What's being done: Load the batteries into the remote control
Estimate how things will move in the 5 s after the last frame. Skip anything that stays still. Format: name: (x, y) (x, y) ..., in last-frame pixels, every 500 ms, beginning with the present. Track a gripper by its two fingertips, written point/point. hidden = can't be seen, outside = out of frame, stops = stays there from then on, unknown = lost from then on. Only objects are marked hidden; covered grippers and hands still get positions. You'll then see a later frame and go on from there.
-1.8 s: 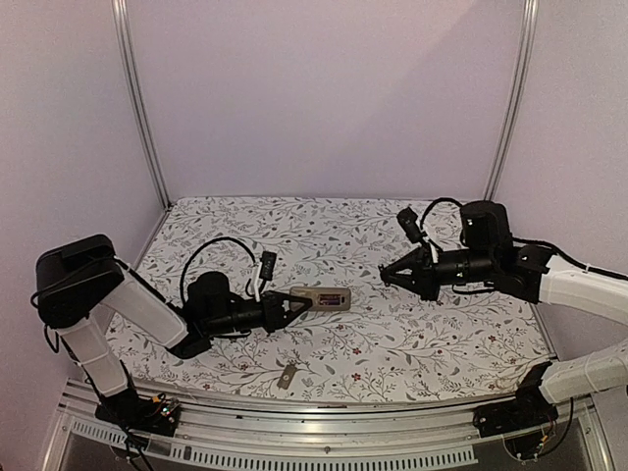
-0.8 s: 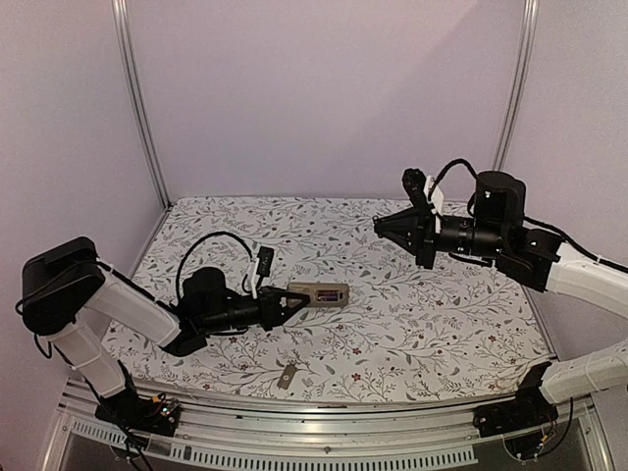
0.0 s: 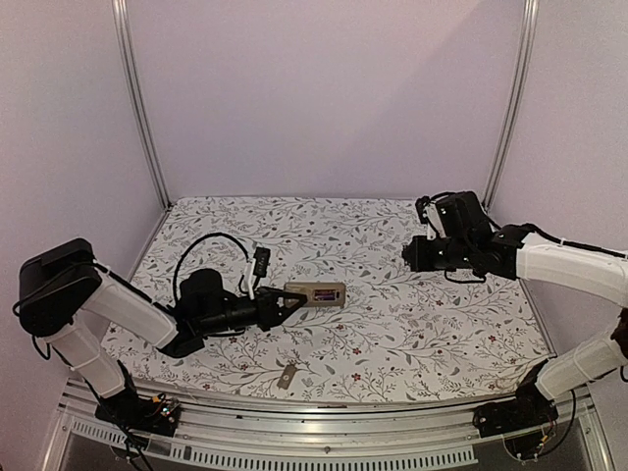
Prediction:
gray remote control: (315, 294) (312, 299) (309, 304) (309, 319) (311, 322) (313, 321) (313, 320) (314, 318) (314, 317) (315, 315) (317, 312)
purple battery: (405, 254) (379, 271) (353, 288) (326, 307) (318, 319) (318, 319) (319, 317) (319, 316) (320, 315) (322, 313) (325, 310)
robot's left gripper: (302, 297)/(305, 299) (296, 292)/(299, 294) (295, 300)/(298, 301) (297, 324)/(301, 324) (299, 322)/(302, 322) (300, 321)/(303, 321) (300, 320)/(303, 319) (300, 319)/(303, 318) (301, 318)/(304, 317) (302, 316)/(305, 315) (304, 312)/(307, 311)
robot's right gripper: (405, 253)/(406, 253) (412, 286)/(413, 286) (364, 301)/(365, 299) (320, 305)/(321, 303) (317, 324)/(317, 322) (316, 318)/(316, 317) (317, 316)/(317, 314) (322, 315)/(322, 313) (319, 316)/(319, 314) (323, 311)/(323, 309) (326, 308)/(326, 306)

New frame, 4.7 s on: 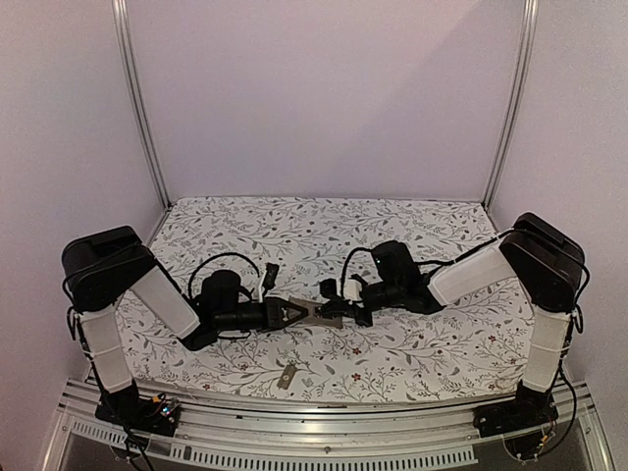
purple battery: (323, 311) (326, 309) (326, 308) (327, 309) (327, 309) (327, 309) (328, 307) (328, 307) (328, 307) (317, 290) (322, 301)
robot's right gripper: (325, 310)/(325, 308) (325, 308)/(325, 306) (323, 307)/(323, 305) (327, 311)/(327, 306) (329, 312)/(329, 305) (328, 311)/(328, 304) (326, 307)/(326, 302) (327, 308)/(328, 305) (327, 306)/(327, 304) (315, 291)/(315, 288) (319, 299)/(319, 296)

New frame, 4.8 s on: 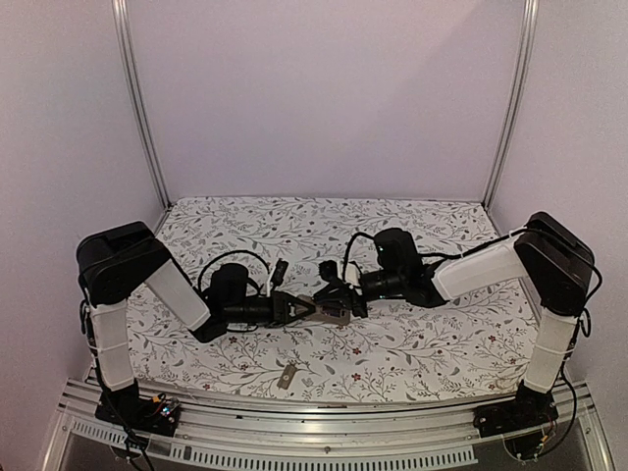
purple battery: (319, 299) (328, 304) (334, 306) (337, 307) stops
robot's right gripper: (317, 299)/(317, 297) (326, 306)/(326, 304) (332, 304)/(332, 302) (336, 306)/(336, 302) (336, 308)/(337, 302) (337, 300)/(338, 293) (329, 297)/(333, 267) (330, 303)/(334, 285) (330, 306)/(333, 293) stops

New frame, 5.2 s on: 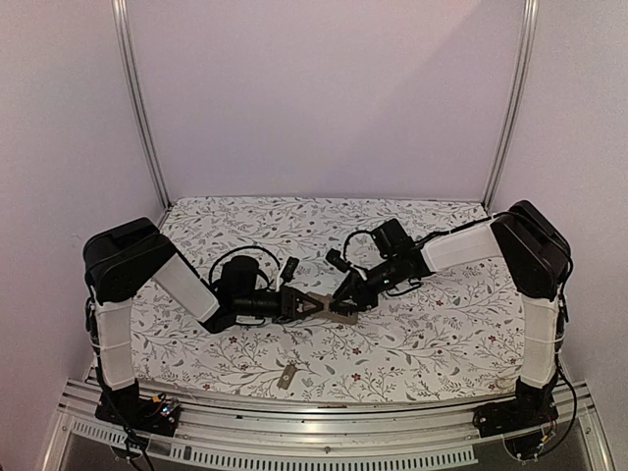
gray remote control: (332, 308) (332, 309) (332, 310) (334, 310) (338, 310) (342, 309) stops
purple battery: (339, 308) (340, 309) (341, 310) (342, 311) (346, 311) (350, 312) stops
robot's left gripper: (317, 308)/(319, 307) (317, 308)/(319, 307) (317, 309)/(320, 308) (318, 309)/(321, 308) (327, 307)/(329, 308) stops
robot's right gripper: (334, 307)/(336, 298) (336, 310)/(338, 299) (335, 312)/(336, 296) (331, 303)/(331, 289) (343, 318)/(341, 302) (347, 309)/(345, 295) (347, 308)/(345, 297) (346, 307)/(345, 301) (349, 314)/(346, 301) (355, 317)/(354, 307) (356, 311)/(356, 304)

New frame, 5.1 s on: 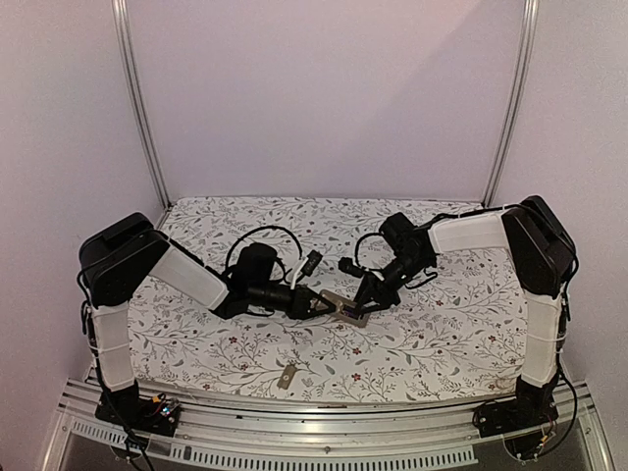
gray remote control: (344, 309) (331, 304) (312, 297) (267, 278) (230, 273) (223, 276) stops
purple battery: (352, 311) (340, 305) (320, 297) (277, 276) (241, 269) (233, 272) (234, 273) (234, 275) (232, 271) stops
gray battery cover: (286, 377) (286, 377) (286, 377) (286, 377) (286, 377) (286, 377) (286, 377) (286, 377) (287, 377) (294, 368) (341, 326)
robot's left gripper: (330, 307)/(332, 309) (330, 307)/(332, 309) (307, 301)/(310, 302) (251, 268)/(255, 268) (217, 279)/(221, 278) (213, 282)/(217, 282) (214, 282)/(219, 283) (214, 283)/(219, 283) (211, 280)/(216, 281) stops
robot's right gripper: (357, 311)/(356, 304) (356, 313)/(355, 298) (351, 273)/(357, 251) (340, 257)/(361, 223) (284, 295)/(301, 280) (278, 356)/(290, 343) (288, 368)/(296, 358) (289, 365)/(293, 360) (293, 364)/(295, 361) (299, 356)/(299, 356) (358, 311)/(358, 311)

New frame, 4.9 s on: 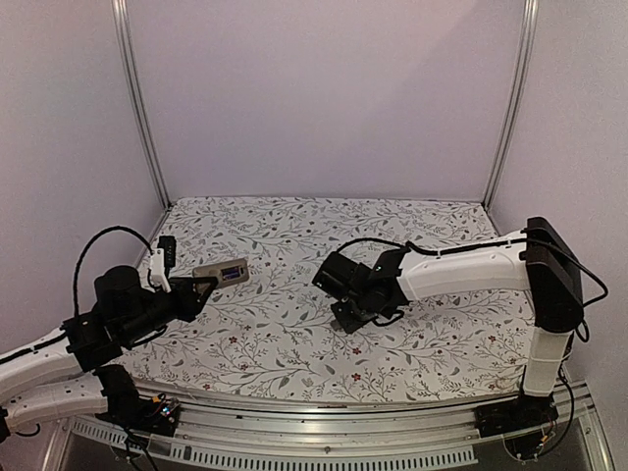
gray remote control: (221, 275) (219, 277) (219, 277) (218, 277) (220, 278) (219, 277) (219, 277) (224, 285) (238, 309) (256, 323) (260, 325)
purple battery: (231, 271) (230, 273) (229, 273) (228, 273) (230, 274) (229, 273) (229, 274) (234, 282) (248, 307) (264, 321) (267, 322)
gray battery cover: (339, 324) (354, 339) (363, 350) (364, 351) (364, 351) (364, 351) (360, 355) (355, 351) stops
robot's left gripper: (210, 280)/(215, 281) (209, 282)/(214, 282) (209, 282)/(214, 283) (208, 282)/(213, 282) (209, 283)/(214, 283) (209, 282)/(214, 283) (209, 282)/(214, 283) (213, 286)/(218, 287) (227, 313)/(231, 313) (246, 325)/(250, 325) (236, 326)/(251, 324)
robot's right gripper: (353, 312)/(353, 312) (370, 331)/(370, 331) (370, 347)/(387, 341) (352, 350)/(363, 330) (380, 365)/(378, 344) (380, 358)/(378, 345) (378, 354)/(377, 349) (371, 350)/(371, 346) (369, 345)/(369, 342) stops

